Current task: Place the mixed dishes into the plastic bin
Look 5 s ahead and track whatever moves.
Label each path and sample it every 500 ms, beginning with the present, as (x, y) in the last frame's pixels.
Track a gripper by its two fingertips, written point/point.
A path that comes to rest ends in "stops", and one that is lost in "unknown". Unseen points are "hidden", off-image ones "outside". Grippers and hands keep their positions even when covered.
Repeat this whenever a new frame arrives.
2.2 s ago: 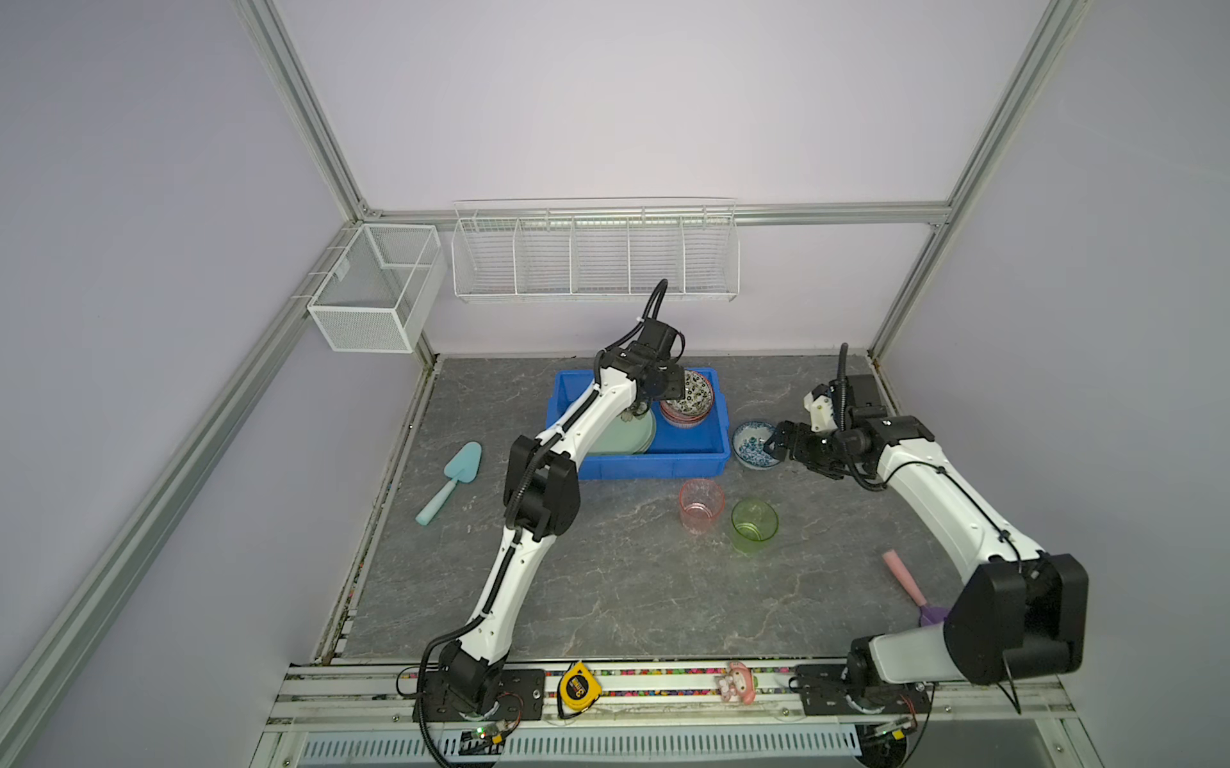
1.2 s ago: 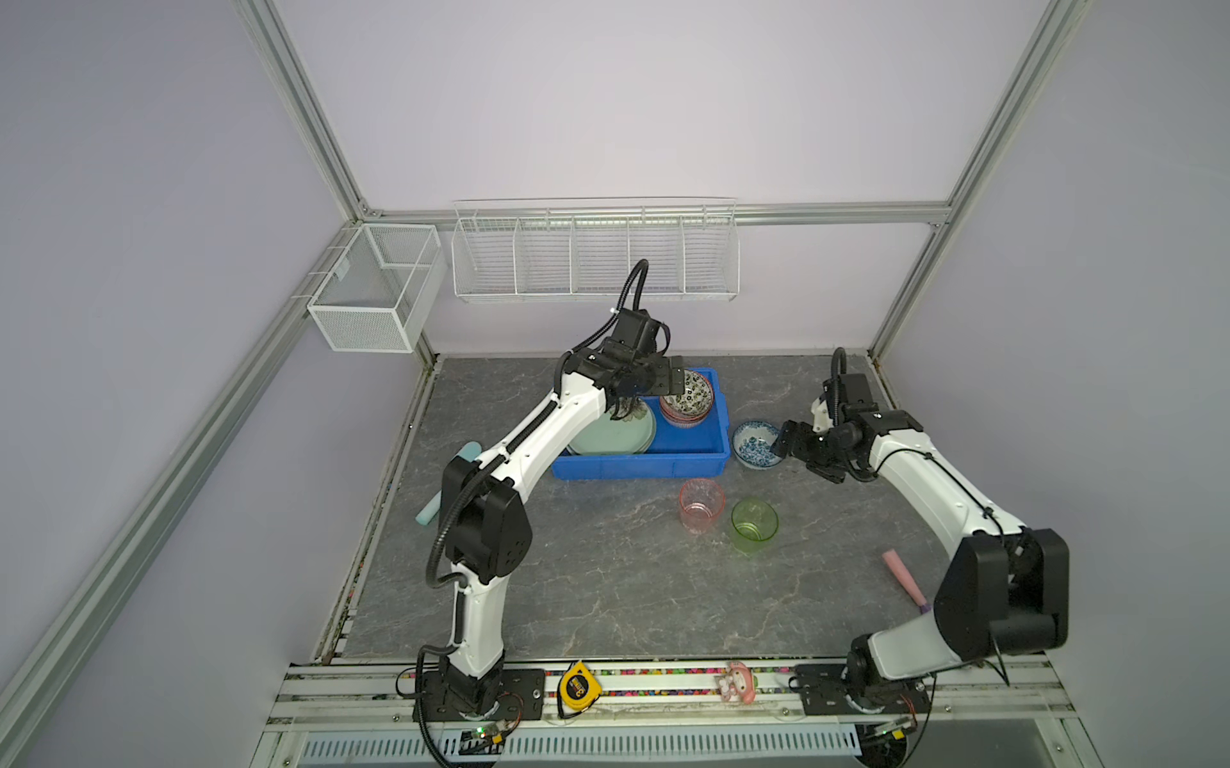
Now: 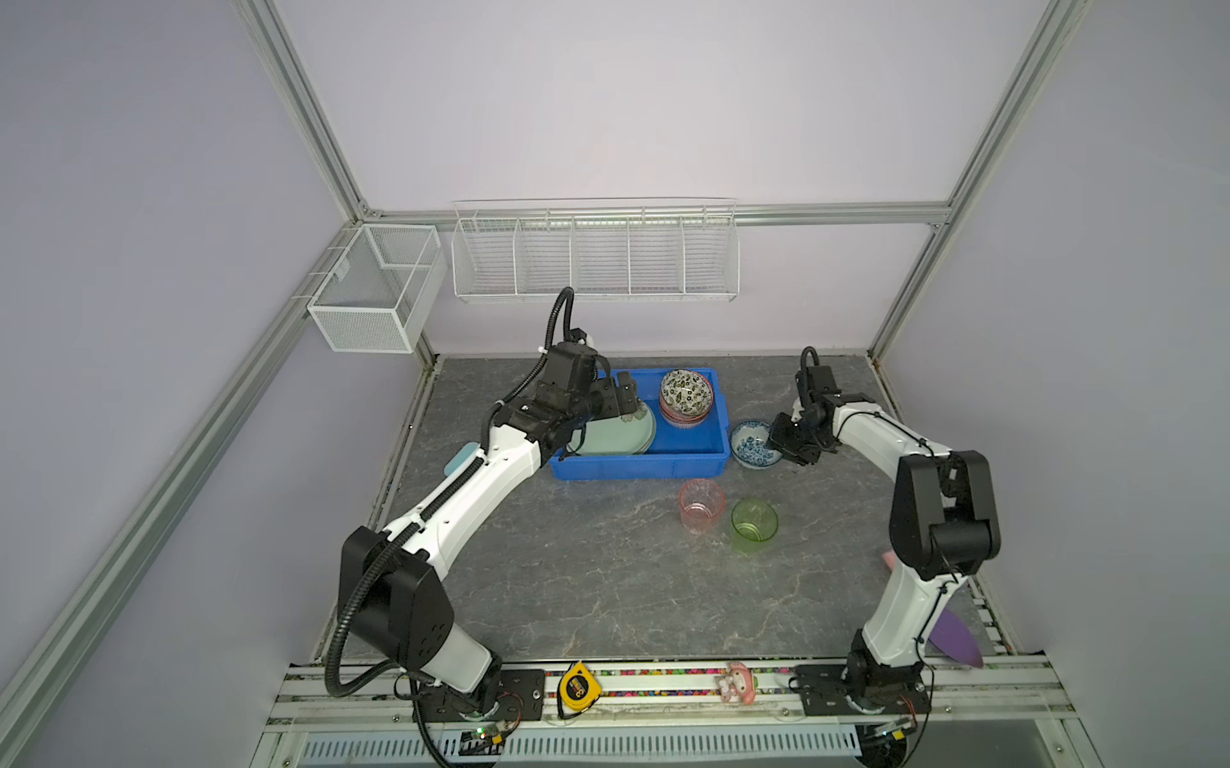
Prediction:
blue patterned bowl: (755, 444) (753, 442) (750, 442) (756, 442) (769, 428) (759, 424) (749, 422) (746, 422) (744, 421) (734, 417) (714, 405)
robot's left gripper: (587, 394)/(633, 386) (589, 396)/(635, 387) (591, 399)/(637, 390) (596, 399)/(641, 389) (659, 395)/(704, 391) (695, 410)/(732, 410) (710, 423)/(732, 423) (717, 420)/(724, 420) (718, 420)/(726, 420) (716, 422)/(719, 423) (703, 407)/(705, 407)
robot's right gripper: (765, 446)/(782, 455) (768, 446)/(778, 452) (767, 450)/(775, 454) (775, 452)/(778, 454) (794, 437)/(797, 438) (784, 430)/(787, 431) (770, 425)/(773, 425) (767, 426)/(771, 426) (768, 425)/(771, 425) (762, 425)/(769, 426) (782, 401)/(804, 409)

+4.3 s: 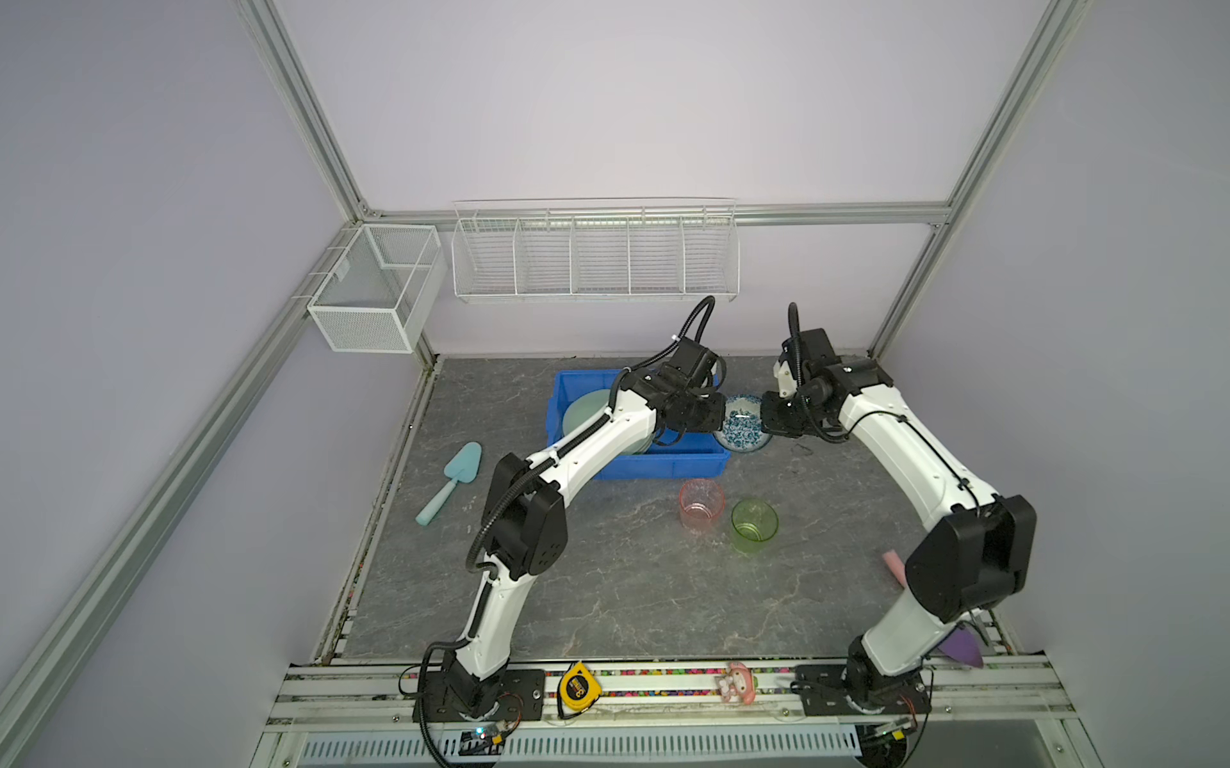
blue patterned bowl: (742, 422) (722, 410) (702, 397) (690, 390) stops
robot's left gripper: (718, 422)/(721, 422) (714, 422)/(716, 422) (677, 378)/(679, 378) (666, 388)/(668, 388) (668, 390)/(670, 390) (664, 385)/(674, 384) (651, 377)/(691, 375) (639, 336)/(688, 332) (612, 377)/(661, 374) (579, 407)/(628, 397) (579, 408)/(627, 397)
robot's right gripper: (766, 427)/(769, 427) (759, 409)/(777, 414) (793, 407)/(815, 418) (796, 412)/(818, 423) (797, 414)/(818, 425) (796, 414)/(817, 425) (797, 415)/(818, 426) (796, 416)/(819, 428) (763, 454)/(806, 462) (759, 516)/(807, 521) (764, 520)/(791, 523)

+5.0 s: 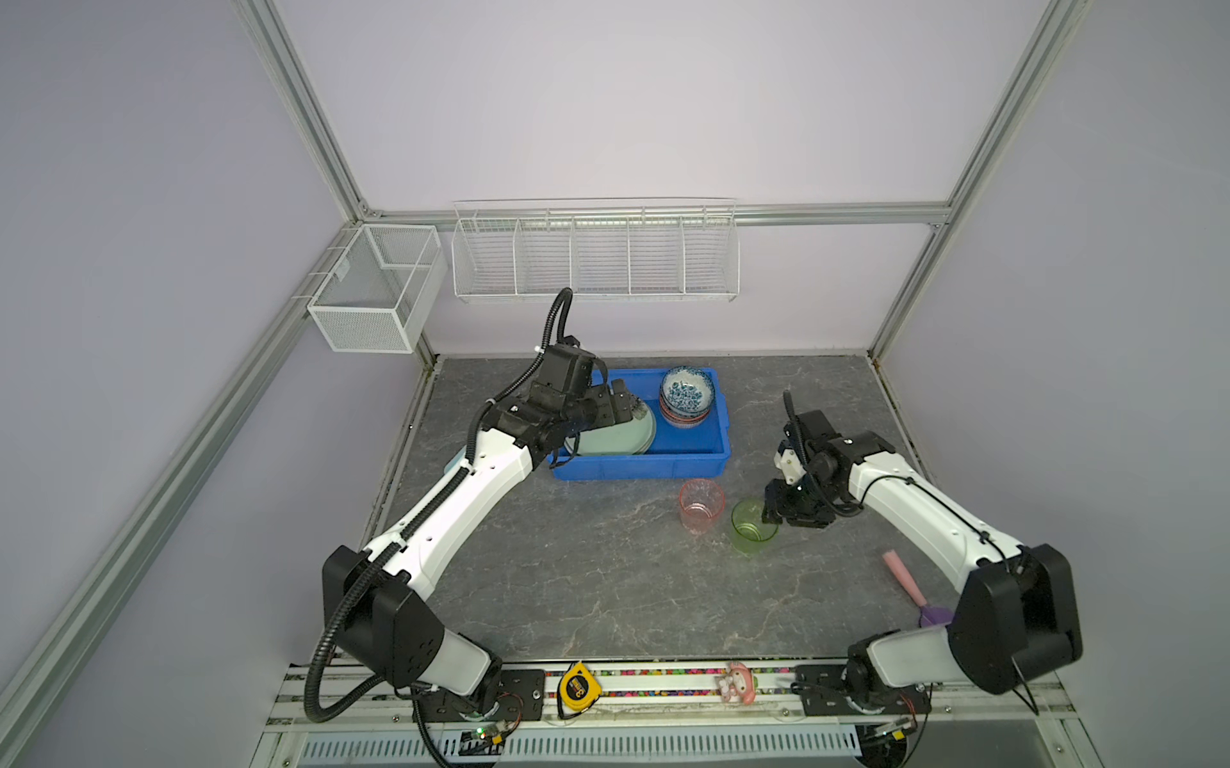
green translucent cup: (753, 522) (752, 520) (751, 518) (751, 516) (755, 515) (763, 486) (743, 434) (709, 422) (700, 428) (692, 436) (690, 436)
robot's left gripper: (579, 408)/(627, 397) (577, 408)/(624, 397) (578, 410)/(625, 398) (579, 410)/(625, 399) (579, 411)/(625, 399) (576, 412)/(622, 399) (569, 413)/(616, 400) (557, 413)/(603, 398) stops
robot's right gripper: (764, 520)/(791, 523) (766, 518)/(777, 519) (769, 514)/(774, 514) (774, 516)/(777, 516) (779, 512)/(781, 512) (786, 481)/(789, 481) (766, 427)/(768, 427) (731, 411)/(733, 411) (720, 423)/(722, 423) (710, 432)/(713, 432) (704, 430)/(718, 429)

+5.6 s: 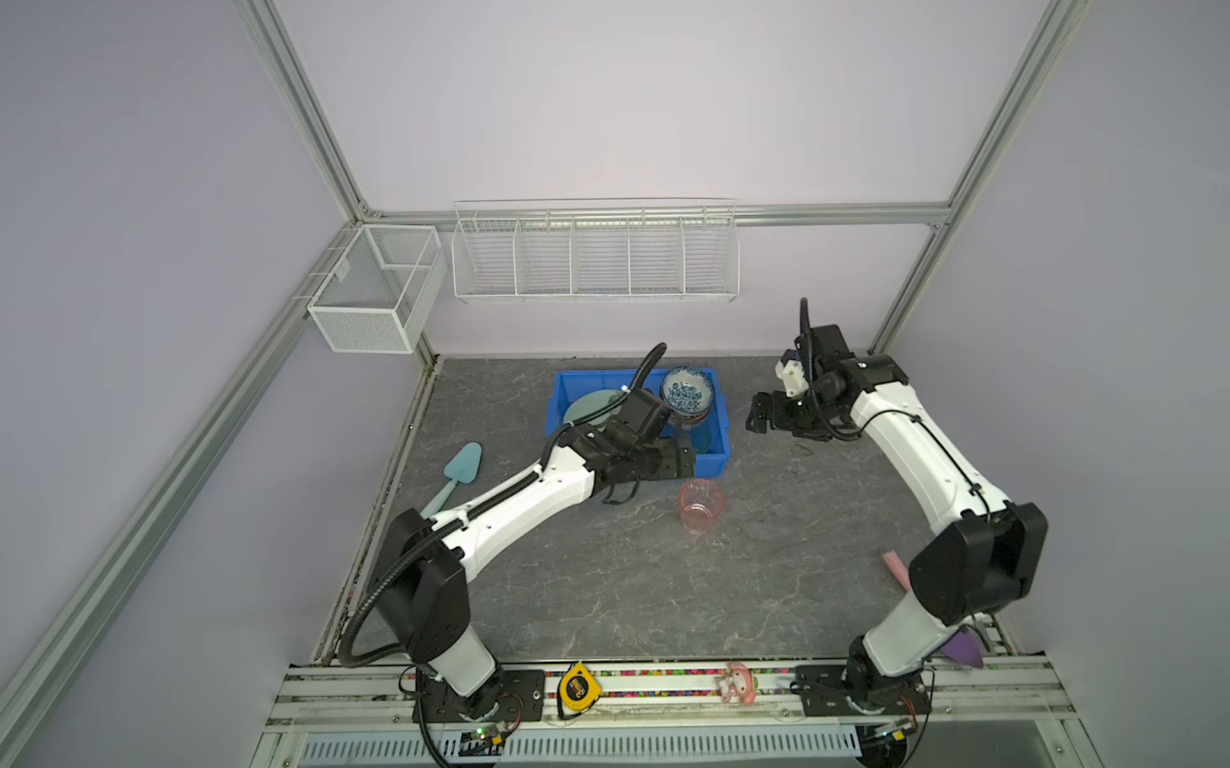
pink translucent cup: (701, 505) (701, 505) (704, 506) (707, 506) (710, 496) (711, 470) (694, 417) (689, 412) (695, 424) stops
robot's left gripper: (645, 463)/(691, 458) (664, 485)/(697, 484) (678, 496)/(697, 496) (685, 497)/(692, 497) (687, 499)/(689, 499) (690, 462)/(692, 462) (668, 408)/(670, 409) (667, 406)/(669, 406) (675, 416)/(677, 416) (680, 424)/(681, 424) (677, 426)/(690, 428)
robot's right gripper: (747, 426)/(792, 431) (771, 446)/(815, 455) (769, 443)/(812, 454) (770, 446)/(812, 456) (770, 446)/(813, 457) (772, 445)/(815, 457) (780, 440)/(821, 453) stops

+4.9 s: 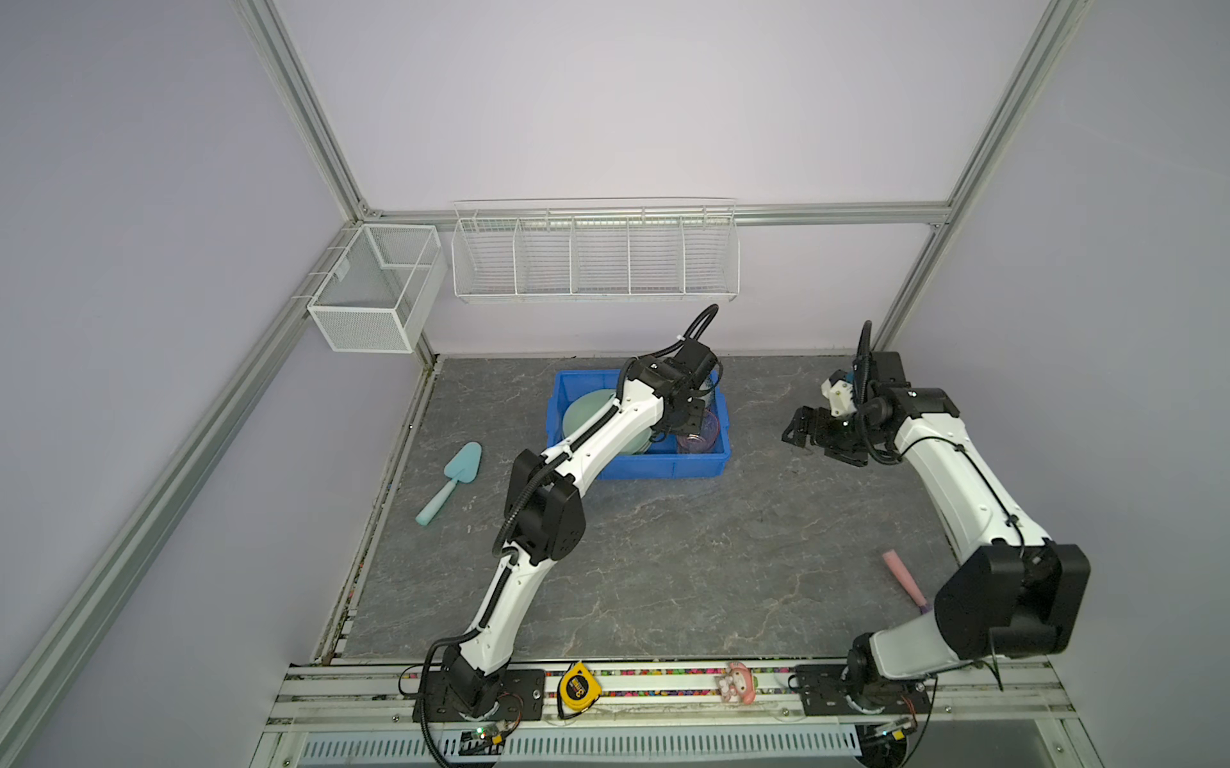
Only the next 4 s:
robot's left gripper: (677, 426)/(686, 427) (675, 420)/(703, 425) (652, 392)/(702, 400) (520, 404)/(571, 396) (467, 464)/(521, 459) (466, 468)/(517, 460) (464, 470)/(513, 462) (462, 451)/(510, 443) (465, 454)/(512, 446)
robot's right gripper: (784, 438)/(825, 452) (784, 436)/(826, 450) (787, 429)/(827, 443) (808, 420)/(850, 433) (798, 427)/(838, 432) (792, 438)/(832, 440) (800, 444)/(841, 446) (799, 455)/(839, 456) (798, 456)/(838, 456)

